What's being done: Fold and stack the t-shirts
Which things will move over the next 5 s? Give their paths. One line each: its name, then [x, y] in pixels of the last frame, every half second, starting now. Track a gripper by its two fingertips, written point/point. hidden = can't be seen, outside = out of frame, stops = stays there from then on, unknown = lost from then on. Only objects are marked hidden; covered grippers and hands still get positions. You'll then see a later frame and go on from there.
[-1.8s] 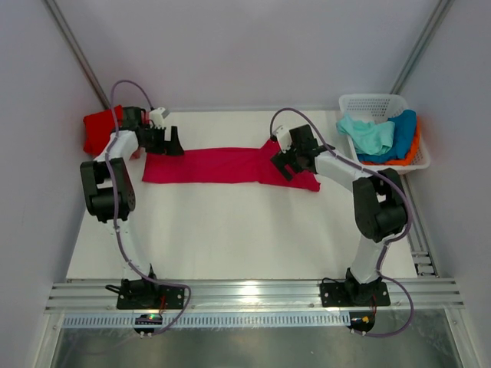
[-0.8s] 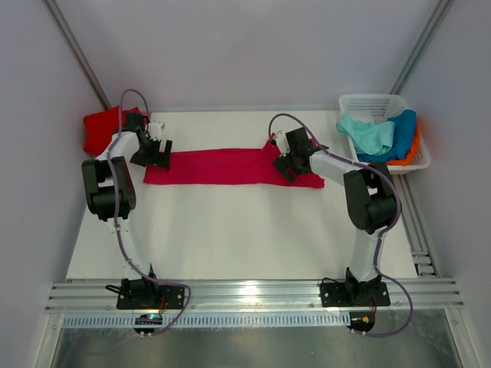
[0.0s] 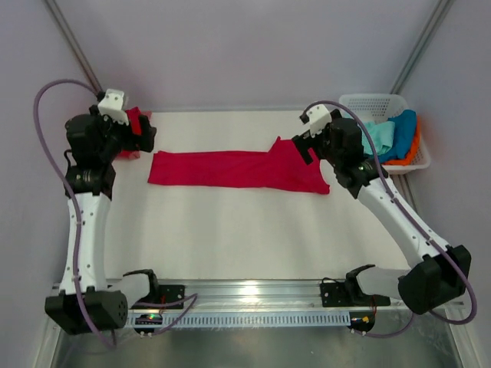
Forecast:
robot's left gripper: [126, 123]/[156, 129] [152, 157]/[167, 159] [158, 179]/[173, 180] [157, 185]/[179, 187] stops
robot's right gripper: [303, 146]/[328, 129] [296, 173]/[315, 158] [300, 171]/[322, 158] [299, 172]/[321, 159] [304, 161]/[328, 152] [315, 150]/[339, 145] [305, 145]/[327, 137] [287, 121]/[304, 108] [276, 139]/[288, 124] [277, 144]/[282, 134] [277, 146]/[282, 137]

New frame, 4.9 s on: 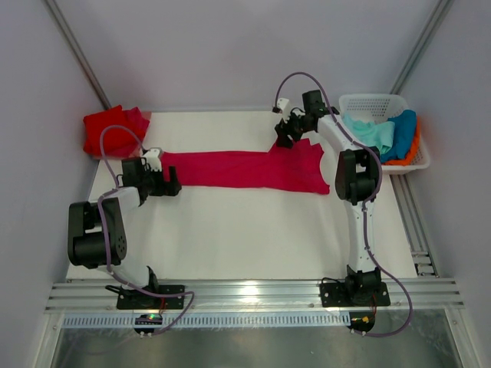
robot's right gripper: [276, 146]/[282, 135] [278, 148]/[278, 148] [275, 151]/[283, 134] [270, 155]/[275, 139] [274, 145]/[274, 145] [273, 147]/[282, 128] [287, 141]/[292, 133] [290, 140]/[290, 140] [292, 135]/[292, 135] [295, 146]/[295, 146] [299, 175]/[301, 171]

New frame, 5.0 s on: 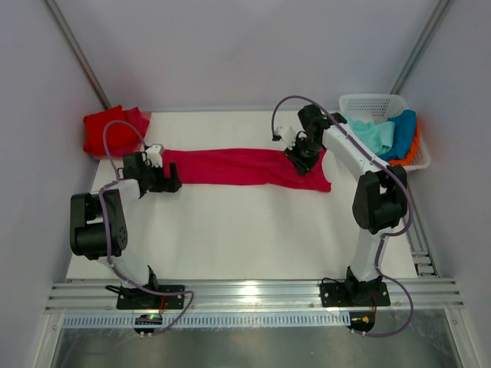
robot's right gripper: [299, 175]/[301, 171] [291, 174]/[300, 162] [290, 176]/[296, 167] [287, 179]/[292, 171] [287, 177]/[293, 166] [295, 187]/[300, 175] [282, 195]/[287, 183] [278, 189]/[284, 177] [282, 187]/[284, 184] [281, 167]/[282, 164] [283, 155]/[283, 154]

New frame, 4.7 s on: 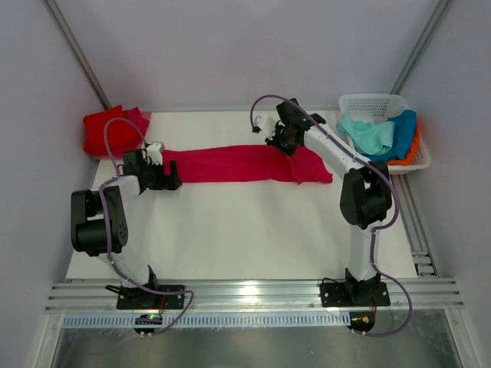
robot's left gripper: [160, 182]/[181, 183] [160, 182]/[181, 183] [160, 181]/[181, 182] [160, 181]/[181, 182] [160, 181]/[181, 182] [160, 181]/[181, 182] [162, 175]/[182, 176] [150, 147]/[173, 149] [150, 142]/[172, 142] [115, 110]/[142, 111] [135, 141]/[160, 142]
robot's right gripper: [282, 154]/[283, 153] [282, 158]/[283, 157] [278, 156]/[279, 155] [271, 171]/[277, 155] [261, 167]/[267, 151] [273, 161]/[285, 146] [289, 161]/[305, 147] [293, 164]/[312, 151] [294, 165]/[313, 152] [292, 162]/[313, 149] [289, 164]/[309, 149]

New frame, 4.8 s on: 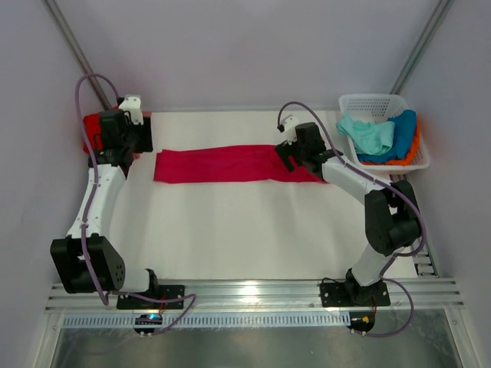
robot's left gripper: [136, 138]/[151, 139] [148, 156]/[167, 156] [150, 165]/[170, 165] [153, 174]/[173, 175] [164, 170]/[164, 170] [177, 180]/[177, 180] [201, 190]/[201, 190] [231, 195]/[231, 195] [247, 210]/[247, 210] [250, 188]/[250, 188] [254, 169]/[254, 169]
robot's right gripper: [289, 160]/[310, 146] [291, 167]/[310, 151] [298, 172]/[317, 157] [300, 179]/[318, 164] [305, 171]/[324, 156] [308, 157]/[326, 142] [304, 149]/[321, 134] [297, 147]/[313, 131] [285, 147]/[299, 131] stops

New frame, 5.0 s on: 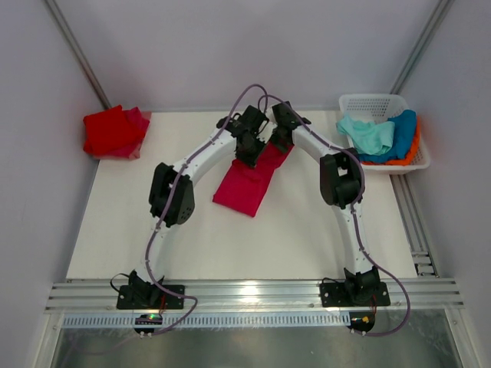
crimson t-shirt: [255, 166] [253, 165] [252, 165] [252, 165] [252, 165] [253, 164] [259, 158] [259, 158] [259, 158] [261, 159] [264, 161]
robot's left gripper: [254, 168]/[254, 168] [243, 170]/[262, 181] [245, 143]/[266, 156] [192, 130]/[217, 138] [200, 166]/[221, 172] [203, 171]/[224, 176] [203, 179]/[223, 184] [203, 178]/[223, 183] [207, 172]/[227, 178] [215, 170]/[235, 178] [236, 183]/[254, 196]
robot's right gripper: [287, 147]/[302, 131] [287, 148]/[303, 132] [292, 132]/[311, 117] [280, 137]/[301, 121] [251, 168]/[264, 151] [253, 181]/[266, 162] [271, 162]/[287, 145] [273, 143]/[291, 127] [291, 141]/[308, 128] [290, 140]/[306, 125] [282, 140]/[297, 124]

